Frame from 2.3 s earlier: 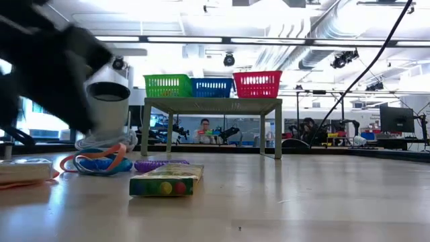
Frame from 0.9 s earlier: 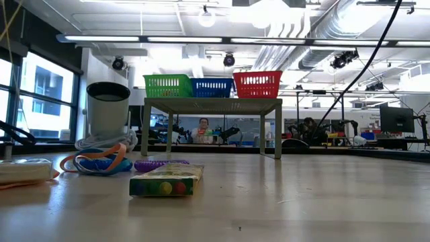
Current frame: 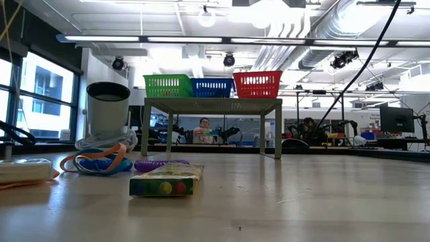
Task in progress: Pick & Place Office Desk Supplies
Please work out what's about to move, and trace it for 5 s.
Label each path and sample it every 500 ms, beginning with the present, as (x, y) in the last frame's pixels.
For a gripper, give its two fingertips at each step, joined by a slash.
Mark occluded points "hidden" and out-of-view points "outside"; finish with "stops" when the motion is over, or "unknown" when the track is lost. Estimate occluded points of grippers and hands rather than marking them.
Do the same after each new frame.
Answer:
green and yellow crayon box: (168, 179) (168, 179) (168, 179) (168, 179) (168, 179) (169, 179) (171, 179) (190, 180) (216, 176) (230, 124) (222, 30)
robot's right gripper: outside outside outside (139, 3)/(206, 54) (144, 84)/(220, 111) (144, 147)/(221, 158) (158, 180)/(232, 181) (184, 184)/(242, 180) (202, 184)/(228, 182) (213, 130)/(238, 132) (210, 23)/(227, 32)

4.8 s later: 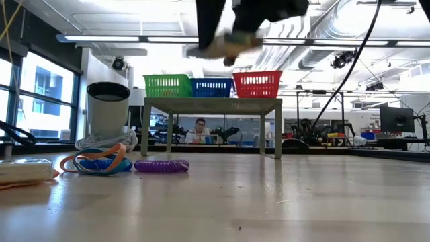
green and yellow crayon box: (225, 46) (216, 6) (219, 36) (219, 62) (212, 74) (210, 73) hidden hidden hidden hidden hidden
robot's left gripper: outside (7, 109)/outside (95, 54)/(67, 51) (96, 51)/(75, 48) (91, 54)/(71, 50) (87, 60)/(67, 58) (87, 61)/(67, 58) (79, 54)/(55, 48) (69, 78)/(40, 75) (73, 121)/(44, 120) (71, 134)/(43, 133)
robot's right gripper: (211, 60)/(232, 67) (207, 11)/(220, 20) (203, 40)/(213, 46) (213, 58)/(221, 63) (206, 74)/(214, 77) (204, 72)/(214, 77) (203, 59)/(217, 65) outside/(222, 7) outside outside outside

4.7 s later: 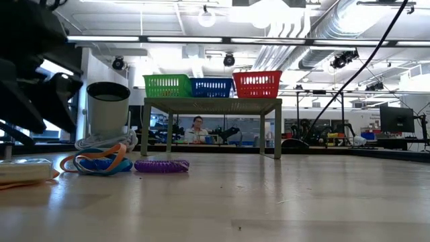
orange rubber band: (94, 158) (94, 158) (97, 158) (99, 158) (93, 148) (83, 102) (122, 34) (137, 3) (143, 1) hidden hidden
blue spiral wrist coil: (106, 165) (106, 165) (110, 165) (112, 165) (110, 163) (97, 156) (97, 162) stops
teal rubber band: (99, 163) (99, 163) (103, 163) (104, 163) (95, 163) (68, 163) stops
robot's left gripper: (72, 127)/(42, 128) (68, 149)/(40, 151) (76, 169)/(50, 174) (81, 167)/(72, 169) (68, 163)/(68, 163) (77, 86)/(77, 86) (117, 19)/(117, 19) outside outside outside outside
robot's right gripper: outside outside outside outside outside outside outside/(219, 4) outside outside outside outside

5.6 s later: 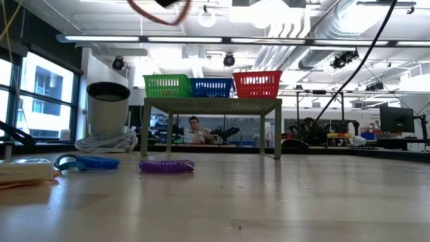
orange rubber band: (159, 7) hidden hidden hidden hidden (256, 70) hidden hidden hidden hidden hidden
robot's left gripper: outside outside (43, 17)/outside (48, 77)/outside (82, 60)/(39, 41) (29, 41)/outside (57, 47)/outside (55, 48)/outside (52, 53)/outside (52, 55)/outside (41, 66)/outside
robot's right gripper: (160, 3)/(160, 3) (278, 52)/(278, 52) outside outside (272, 34)/(272, 34) (259, 67)/(259, 67) (257, 76)/(257, 76) (252, 74)/(263, 71) (254, 55)/(267, 52) (256, 5)/(269, 6) outside

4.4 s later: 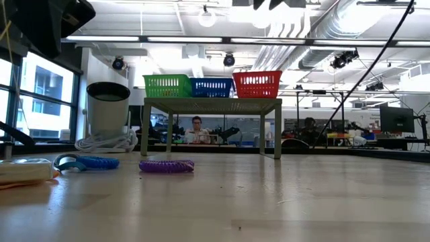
blue spiral wrist coil: (97, 163) (97, 163) (97, 163) (97, 163) (97, 163) (97, 163) (99, 163) (108, 152) (124, 99) (167, 38) (171, 63)
robot's left gripper: (52, 55)/outside (50, 61)/outside (10, 64)/outside (99, 121)/(70, 124) (111, 147)/(86, 151) (124, 147)/(105, 151) (116, 166)/(95, 173) (99, 190)/(93, 193) (132, 127)/(132, 127) (177, 23)/(177, 23) (171, 60)/(172, 60)
robot's right gripper: (257, 14)/(270, 14) outside outside outside/(296, 8) outside/(285, 10) (263, 9)/(279, 19) (263, 26)/(279, 34) (260, 40)/(276, 47) (250, 30)/(266, 39) (249, 29)/(264, 38) (248, 28)/(263, 37)

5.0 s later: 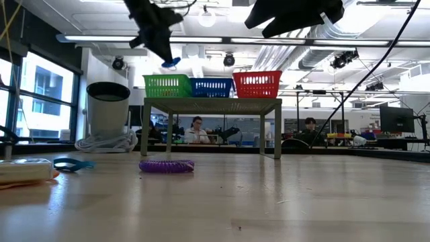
blue spiral wrist coil: (171, 63) (176, 73) hidden hidden hidden hidden hidden hidden hidden hidden hidden
robot's left gripper: (171, 60)/(172, 60) (174, 71)/(175, 71) (174, 80)/(178, 80) (175, 61)/(181, 59) (97, 42)/(96, 32) (72, 72)/(57, 64) (81, 117)/(65, 114) (78, 127)/(62, 126) (88, 128)/(70, 126) (84, 145)/(68, 146) (84, 143)/(67, 144)
robot's right gripper: (248, 28)/(263, 37) (248, 28)/(263, 37) (248, 28)/(263, 36) (248, 29)/(263, 38) (245, 25)/(260, 35) (237, 40)/(253, 48) (220, 32)/(235, 43) (214, 22)/(229, 35) (214, 22)/(228, 36) (212, 21)/(226, 36) (211, 19)/(226, 34)

